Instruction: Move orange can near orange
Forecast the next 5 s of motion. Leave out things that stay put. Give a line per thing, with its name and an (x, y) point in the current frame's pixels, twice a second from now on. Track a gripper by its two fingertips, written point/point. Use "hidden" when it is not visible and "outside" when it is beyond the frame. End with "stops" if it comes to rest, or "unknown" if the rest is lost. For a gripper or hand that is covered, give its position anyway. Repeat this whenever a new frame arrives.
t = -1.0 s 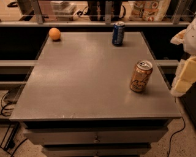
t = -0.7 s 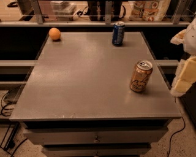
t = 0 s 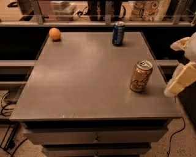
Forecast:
orange LaCroix can: (141, 76) (141, 76) (141, 76) (140, 73) (138, 70) (131, 60) (123, 48) (115, 42) (105, 36) (97, 33) (92, 32)
robot gripper with yellow fingers: (167, 93)/(171, 47) (154, 90)/(163, 49) (142, 88)/(154, 51) (137, 81)/(147, 53) (132, 74)/(140, 56) (125, 63)/(132, 45) (117, 52)/(125, 33) (108, 45)/(116, 28) (99, 39)/(106, 24) (91, 35)/(98, 21) (86, 33)/(93, 21)

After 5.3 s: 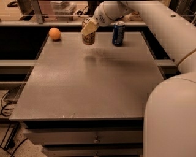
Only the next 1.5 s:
orange LaCroix can: (89, 31) (79, 32) (73, 31) (67, 30)
robot gripper with yellow fingers: (82, 32)/(89, 20) (73, 32)/(80, 21) (67, 32)/(73, 21) (62, 31)/(68, 20)

